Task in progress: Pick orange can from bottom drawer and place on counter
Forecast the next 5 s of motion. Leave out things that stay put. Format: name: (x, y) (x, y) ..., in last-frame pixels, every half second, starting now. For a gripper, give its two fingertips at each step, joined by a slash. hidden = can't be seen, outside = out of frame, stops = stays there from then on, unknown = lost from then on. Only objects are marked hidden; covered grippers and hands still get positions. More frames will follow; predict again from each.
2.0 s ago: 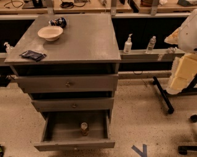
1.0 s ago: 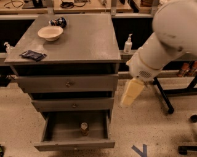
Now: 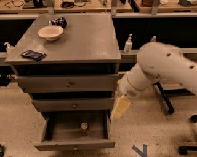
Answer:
robot gripper: (114, 118)/(118, 82) (103, 132)/(108, 97) (100, 132)/(104, 98) (87, 129)/(91, 95) (82, 128)/(86, 95) (81, 128)/(84, 98) (76, 128)/(81, 100) (77, 131)/(82, 104) (79, 140)/(85, 114) (80, 141)/(86, 117) (78, 139)/(85, 116)

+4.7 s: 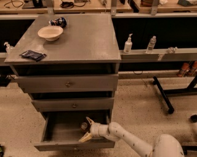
orange can: (85, 129) (85, 129) (85, 129) (84, 129) (85, 128) (86, 120) (87, 117) (91, 112) (101, 102) (111, 89) (119, 74)
robot gripper: (80, 141)/(87, 117) (77, 138)/(85, 116) (75, 134)/(83, 117) (77, 132)/(83, 120) (80, 129)/(85, 120) (81, 122)/(85, 113) (83, 121)/(84, 109) (87, 116)/(87, 104) (96, 106)/(96, 93) (106, 92)/(107, 79) (113, 76)/(114, 63)

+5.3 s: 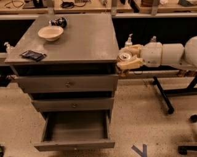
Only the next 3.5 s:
orange can: (124, 64) (118, 50) (112, 43) (105, 41) (103, 41) (103, 42) stops
robot gripper: (118, 64)/(119, 52) (112, 49)/(115, 37) (105, 40)/(108, 31) (98, 37)/(102, 29) (96, 36)/(101, 29) (96, 42)/(107, 25) (104, 50)/(118, 26) (111, 56)/(127, 28)

